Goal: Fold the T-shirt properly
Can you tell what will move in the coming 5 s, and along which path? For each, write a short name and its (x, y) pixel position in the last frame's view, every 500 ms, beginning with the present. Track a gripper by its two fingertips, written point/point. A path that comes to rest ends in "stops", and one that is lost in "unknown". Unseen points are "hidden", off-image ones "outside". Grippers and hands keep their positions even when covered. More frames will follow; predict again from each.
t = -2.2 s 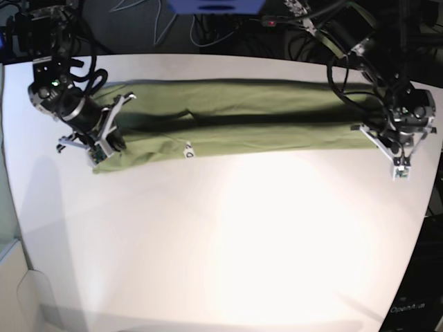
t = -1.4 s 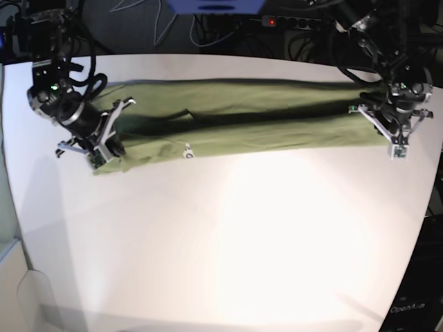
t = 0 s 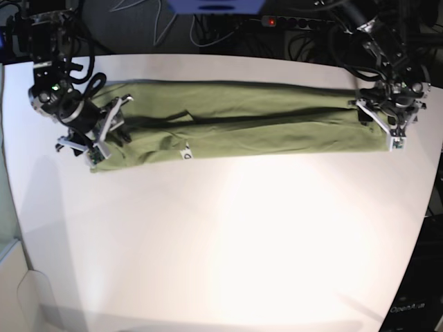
robot's right gripper: (130, 145)/(112, 155) (122, 150)/(121, 151) (130, 138)/(129, 139) (132, 153)/(113, 165) (127, 155)/(126, 155) (135, 132)/(133, 132) (133, 102)/(131, 103) (133, 91)/(132, 91) (133, 92)/(132, 93) (136, 91)/(129, 95) (142, 93)/(114, 108)

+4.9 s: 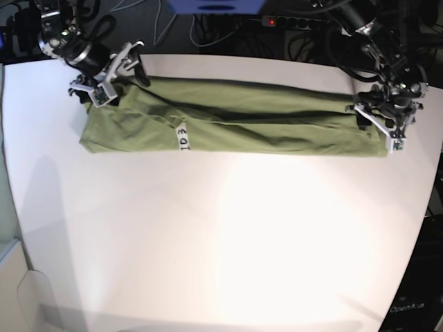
green T-shirt: (227, 118) (233, 113) (233, 113) (233, 114) (231, 120) (228, 129) (230, 137) (215, 140) (199, 137) (193, 136) (187, 135)
robot's left gripper: (381, 122)/(358, 122) (390, 114)/(366, 114) (390, 114)/(366, 114) (391, 114)/(367, 114) (405, 117)/(373, 121) (380, 137)/(360, 138) (382, 135)/(378, 135) (334, 180)/(330, 178) (283, 161)/(279, 158) (248, 161)/(244, 158) (211, 153)/(207, 150)
robot's right gripper: (147, 90)/(120, 105) (122, 109)/(95, 121) (105, 128)/(104, 128) (104, 132)/(103, 133) stops

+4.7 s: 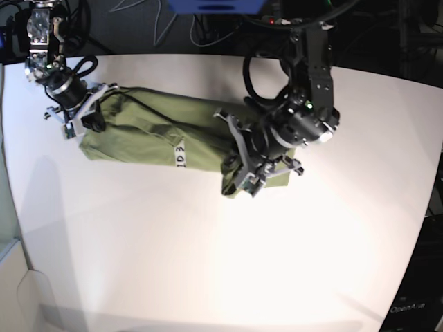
green T-shirt: (190, 136) (185, 135) (184, 134) (183, 133) (179, 133) (180, 130) (180, 130) (180, 130) (198, 136) (216, 143) (223, 144)
robot's left gripper: (236, 163)/(232, 160) (214, 155)/(210, 152) (220, 148)/(211, 141) (262, 168)/(232, 154) (258, 152)/(256, 151) (266, 140)/(264, 139) (267, 138)/(266, 138) (267, 138)/(265, 138) (266, 139)/(264, 139) (262, 141)/(261, 141) (259, 142)/(257, 142)
robot's right gripper: (103, 131)/(102, 132) (103, 131)/(102, 132) (103, 132)/(102, 132) (102, 132)/(101, 132) (83, 147)/(82, 147) (105, 128)/(75, 135) (109, 125)/(82, 129) (97, 131)/(95, 131) (121, 157)/(119, 159) (203, 146)/(200, 148) (225, 154)/(223, 156)

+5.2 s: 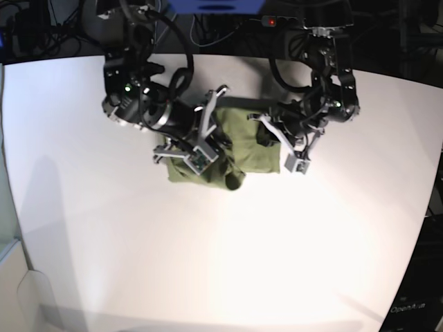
green T-shirt: (224, 144) (228, 144) (232, 144) (235, 144) (232, 140) (229, 137) (229, 137) (229, 137) (232, 138) (237, 145) (242, 150)
robot's left gripper: (261, 143)/(260, 142) (286, 149)/(285, 149) (290, 149)/(289, 149) (284, 151)/(283, 151) (286, 149)/(284, 149) (289, 149)/(287, 149) (288, 147)/(287, 147) (288, 147)/(287, 147) (288, 147)/(286, 147) (281, 148)/(280, 147) (282, 146)/(281, 146)
robot's right gripper: (229, 148)/(226, 150) (240, 145)/(237, 147) (247, 141)/(244, 144) (267, 141)/(265, 144) (276, 137)/(257, 157) (268, 131)/(248, 154) (258, 133)/(238, 152) (251, 135)/(231, 154) (245, 141)/(243, 143) (277, 160)/(275, 162) (277, 156)/(275, 159)

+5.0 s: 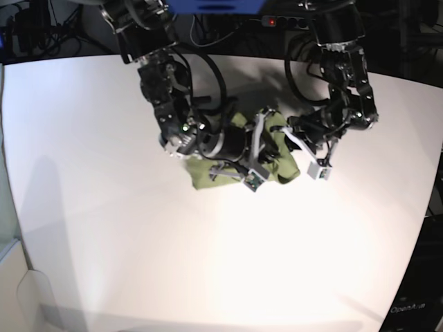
green T-shirt: (242, 150) (241, 147) (239, 145) (236, 145) (232, 143) (225, 147) (219, 145) (217, 138) (215, 130) (210, 132) (206, 135)
robot's left gripper: (282, 146)/(281, 146) (285, 146)/(284, 146) (311, 144)/(309, 144) (305, 150)/(303, 150) (299, 125)/(298, 125) (272, 117)/(271, 116) (255, 163)/(254, 163) (303, 201)/(301, 201) (263, 133)/(261, 132) (238, 155)/(236, 155) (273, 160)/(272, 160)
robot's right gripper: (277, 156)/(275, 159) (275, 148)/(273, 149) (276, 149)/(273, 150) (271, 155)/(262, 164) (247, 167)/(233, 182) (184, 185)/(178, 191) (190, 148)/(185, 153) (176, 125)/(170, 130) (151, 133)/(144, 138) (173, 113)/(166, 117) (147, 120)/(141, 124)

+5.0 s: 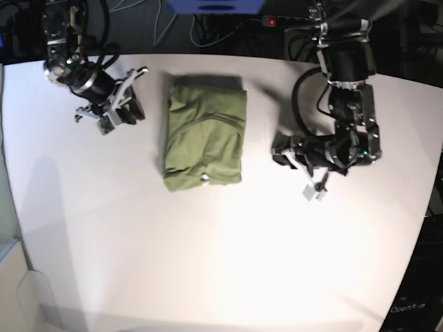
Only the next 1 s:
robot's left gripper: (273, 160)/(272, 160) (352, 123)/(350, 122) (300, 27)/(298, 27)
robot's right gripper: (147, 120)/(141, 124) (88, 87)/(87, 87) (103, 15)/(102, 15)

